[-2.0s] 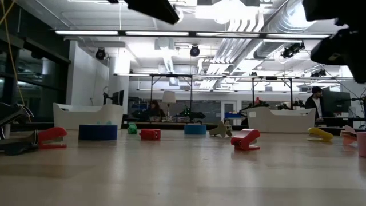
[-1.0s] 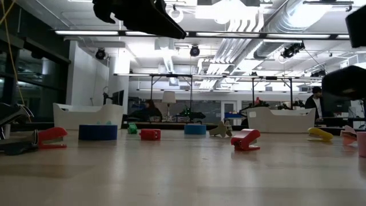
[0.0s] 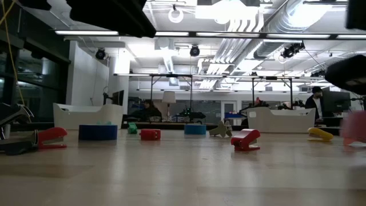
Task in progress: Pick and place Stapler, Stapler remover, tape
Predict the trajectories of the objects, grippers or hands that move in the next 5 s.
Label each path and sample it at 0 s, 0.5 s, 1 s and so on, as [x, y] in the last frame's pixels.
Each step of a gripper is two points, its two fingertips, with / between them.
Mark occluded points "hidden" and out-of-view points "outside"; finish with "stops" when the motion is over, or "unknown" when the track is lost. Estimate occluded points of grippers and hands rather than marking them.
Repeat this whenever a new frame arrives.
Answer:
pink tape roll: [358, 127] hidden hidden hidden hidden hidden hidden hidden [81, 2] hidden hidden
robot's left gripper: [155, 34]/[144, 34] [173, 8]/[167, 8] outside outside outside outside outside outside outside outside outside
robot's right gripper: outside [289, 12]/[283, 15] outside outside outside outside outside outside outside [209, 8]/[215, 11] [204, 22]/[209, 24]

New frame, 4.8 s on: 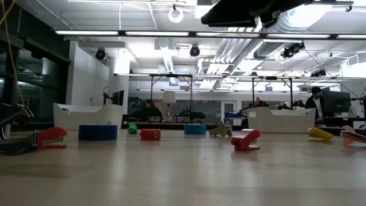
robot's right gripper: [204, 20]/[209, 23] [204, 25]/[209, 26] [203, 24]/[207, 27] [224, 1]/[225, 7] [213, 22]/[216, 26] [199, 50]/[203, 54] [198, 56]/[204, 61] [200, 92]/[202, 94] [200, 103]/[199, 105] [195, 114]/[196, 114] [197, 125]/[197, 124]

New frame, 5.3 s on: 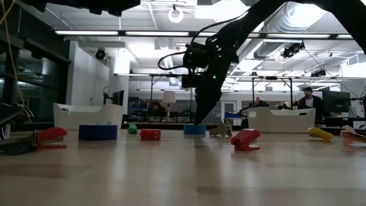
light blue tape roll: [195, 129] [195, 129] [195, 129] [196, 129] [199, 129] [190, 104] [173, 33] hidden hidden hidden hidden
robot's left gripper: [139, 1]/outside [137, 5]/[133, 4] [137, 5]/[133, 3] [137, 5]/[133, 4] [137, 6]/[133, 5] [140, 17]/[136, 16] [143, 15]/[140, 14] outside outside outside outside
robot's right gripper: [196, 127]/[197, 126] [194, 119]/[194, 119] [196, 127]/[196, 126] [196, 133]/[196, 132] [198, 133]/[198, 133] [189, 111]/[189, 110] [170, 28]/[169, 28] outside outside outside outside

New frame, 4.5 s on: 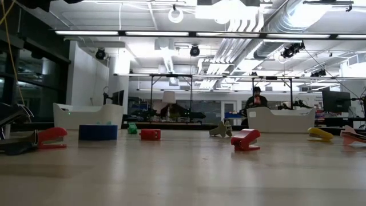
robot's left gripper: outside outside outside outside outside outside [97, 16]/[92, 13] outside outside outside outside

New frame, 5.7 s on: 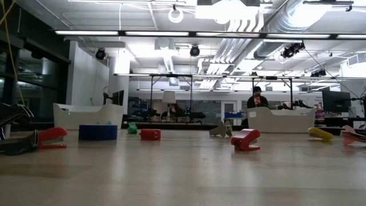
robot's left gripper: outside outside [18, 18]/[2, 16] [102, 47]/[95, 46] [118, 70]/[115, 69] [112, 94]/[104, 92] [118, 109]/[106, 108] [102, 124]/[88, 123] [107, 128]/[94, 128] [119, 118]/[107, 118] [123, 122]/[111, 121]
robot's right gripper: outside [152, 2]/[155, 8] [187, 35]/[188, 35] [246, 14]/[244, 16] [274, 50]/[272, 52] [290, 67]/[284, 71] [290, 51]/[281, 59] [292, 51]/[283, 59] [292, 50]/[283, 59] [292, 50]/[283, 59] [299, 50]/[288, 60]

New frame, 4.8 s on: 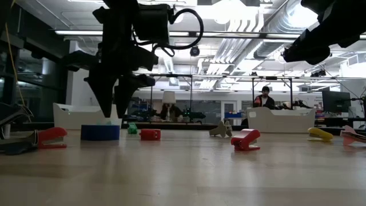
dark blue tape roll: [100, 132] [100, 132] [105, 132] [105, 131] [64, 120] [65, 122] [66, 123] [67, 125] [67, 135] [66, 137] [61, 126]
robot's left gripper: [120, 119]/[108, 118] [117, 128]/[105, 128] [118, 129]/[115, 130] [113, 128]/[111, 129] [93, 85]/[93, 85] [106, 78]/[100, 78] [92, 97]/[66, 92] [62, 118]/[23, 115] [66, 128]/[32, 127] [65, 128]/[39, 129] [55, 128]/[26, 132]
robot's right gripper: [297, 50]/[286, 60] [299, 50]/[288, 60] [299, 50]/[288, 60] [299, 50]/[288, 60] [301, 52]/[289, 61] [302, 52]/[289, 61] [304, 56]/[291, 64] stops

